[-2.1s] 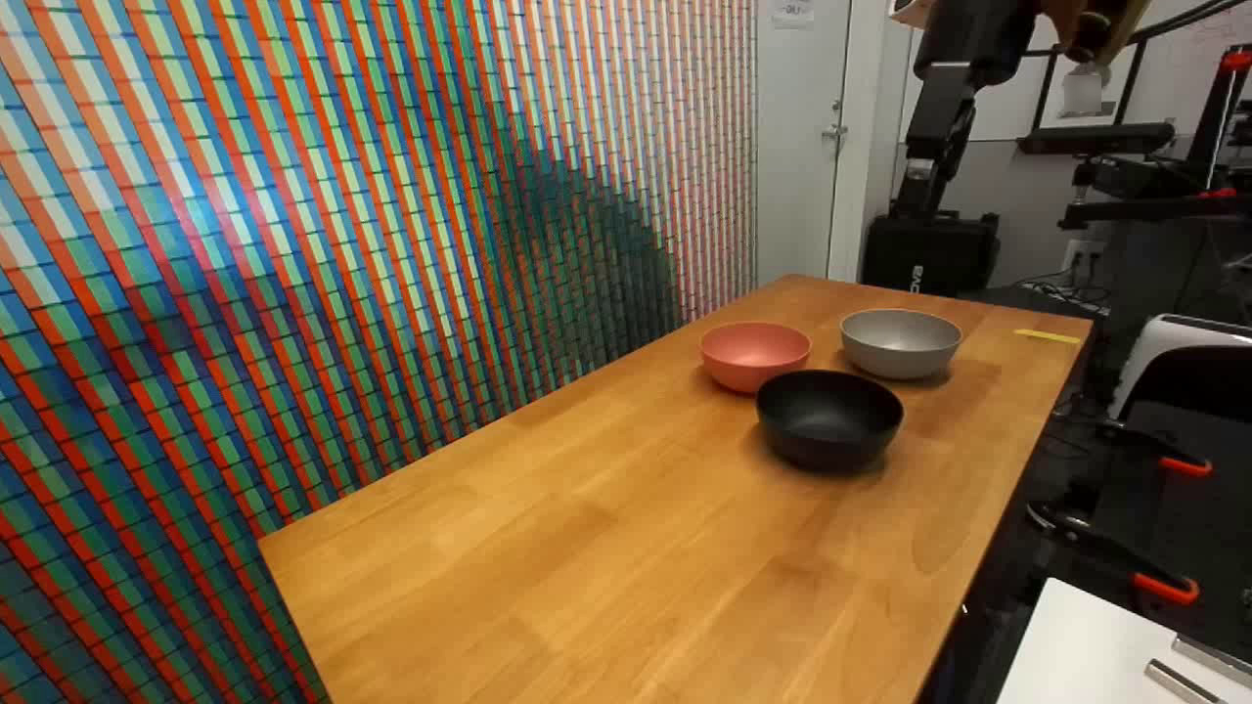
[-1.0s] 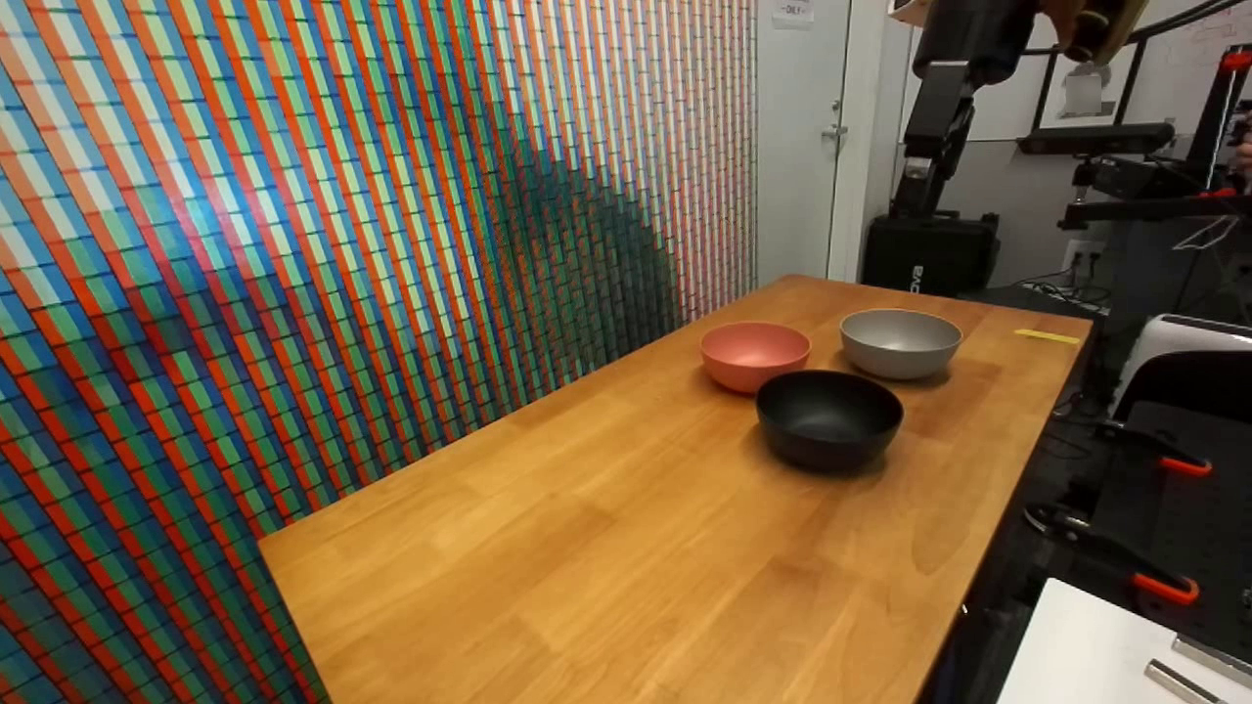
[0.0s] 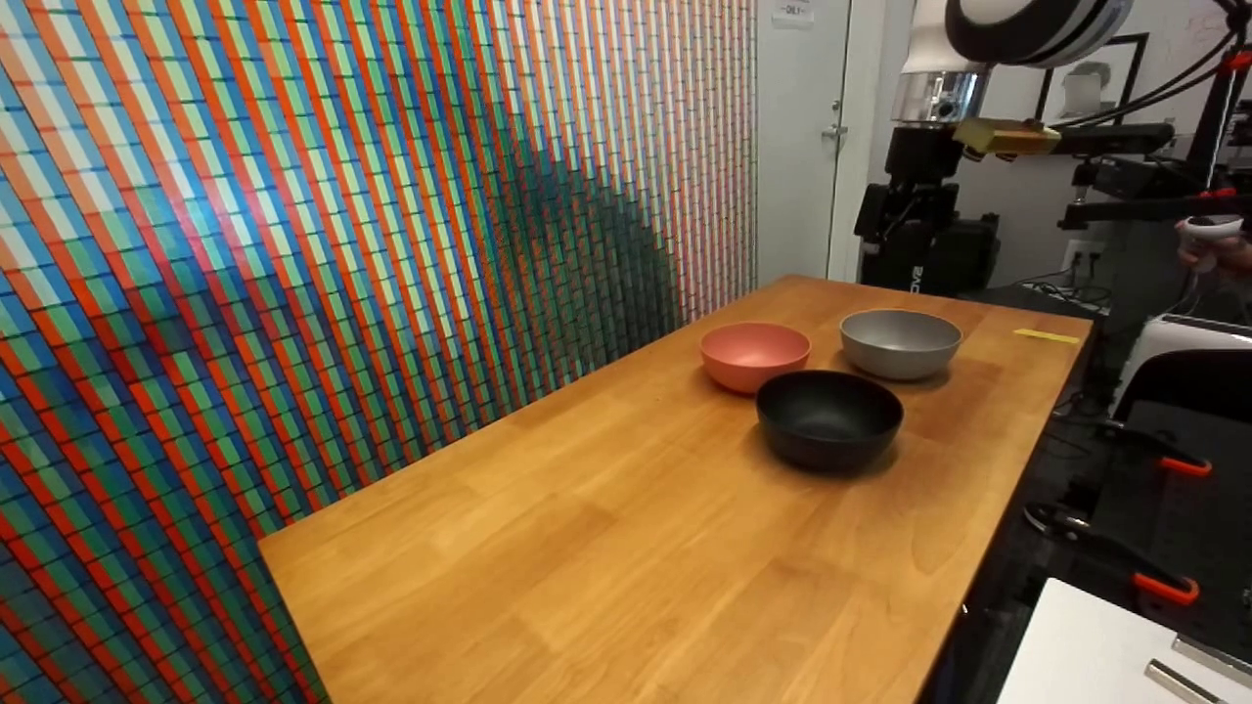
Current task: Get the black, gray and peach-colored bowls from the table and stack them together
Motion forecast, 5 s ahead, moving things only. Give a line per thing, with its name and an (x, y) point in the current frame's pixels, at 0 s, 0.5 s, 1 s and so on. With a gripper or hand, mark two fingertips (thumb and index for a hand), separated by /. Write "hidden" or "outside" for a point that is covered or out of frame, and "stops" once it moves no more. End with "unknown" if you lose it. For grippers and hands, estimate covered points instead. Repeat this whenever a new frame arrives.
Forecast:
gray bowl: (900, 342) (900, 342) (900, 342) (900, 344) (888, 341) (859, 318) (829, 303) (819, 335) (816, 367) (812, 392) (814, 388)
human hand: (1195, 231)/(1178, 244) (1186, 264)/(1167, 276) (1178, 282)/(1158, 295) (1182, 274)/(1161, 288) (1195, 234)/(1175, 246) (1202, 190)/(1180, 203) (1206, 186)/(1185, 202) (1187, 218)/(1169, 238) (1183, 233)/(1168, 257) (1192, 239)/(1181, 268) (1208, 239)/(1196, 265)
gripper: (913, 267)/(872, 274) (907, 313)/(865, 327) (906, 343)/(869, 361) (872, 360)/(858, 368) (853, 354)/(850, 355) (821, 328)/(819, 329) (793, 295)/(791, 296) (788, 348)/(786, 349) (791, 384)/(789, 385) (787, 418)/(786, 420) (789, 415)/(788, 417)

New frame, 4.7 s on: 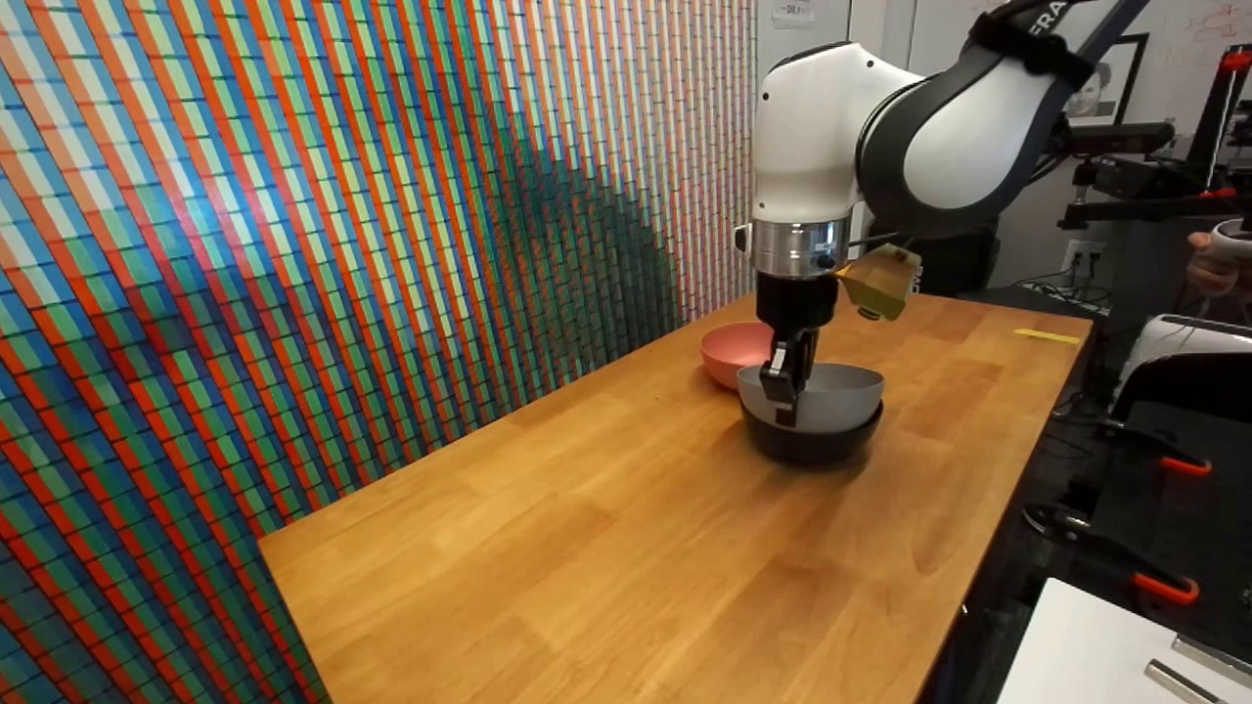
human hand: (1195, 239)/(1187, 268) (1213, 238)/(1199, 263) (1217, 227)/(1197, 250) (1178, 204)/(1157, 223) (1140, 190)/(1118, 205) (1103, 233)/(1079, 245) (1066, 276)/(1041, 286) (1082, 295)/(1058, 302) (1093, 293)/(1068, 302) (1106, 261)/(1079, 270) (1146, 209)/(1122, 222)
gripper: (788, 422)/(786, 424) (792, 408)/(791, 410) (797, 401)/(789, 417) (782, 333)/(755, 365) (771, 249)/(731, 265) (765, 262)/(723, 276) (729, 317)/(687, 333) (726, 356)/(685, 376) (724, 387)/(702, 400) (713, 376)/(709, 379) (714, 352)/(712, 353)

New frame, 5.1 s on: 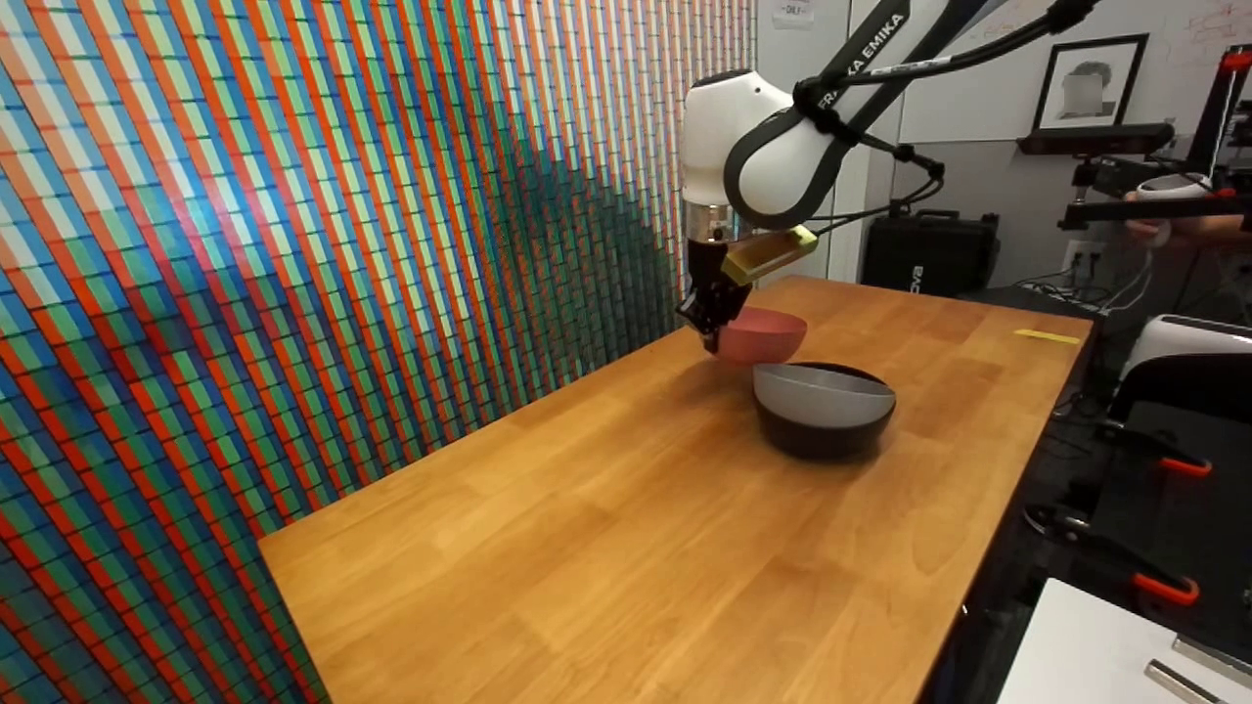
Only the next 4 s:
peach-colored bowl: (753, 334) (775, 323) (814, 336) (824, 371) (827, 385) (831, 382) (831, 383) (822, 393) (822, 393)
human hand: (1152, 201)/(1129, 215) (1207, 194)/(1186, 211) (1203, 227)/(1191, 252) (1204, 241)/(1194, 269) (1215, 252)/(1205, 280) (1218, 240)/(1212, 269) (1213, 158)/(1209, 186) (1206, 117)/(1197, 150) (1191, 106)/(1197, 135)
gripper: (715, 349)/(713, 350) (735, 333)/(732, 334) (777, 348)/(775, 350) (787, 385)/(785, 386) (789, 401)/(787, 402) (800, 401)/(796, 404) (815, 384)/(792, 404) (792, 292)/(756, 310) (791, 217)/(754, 223)

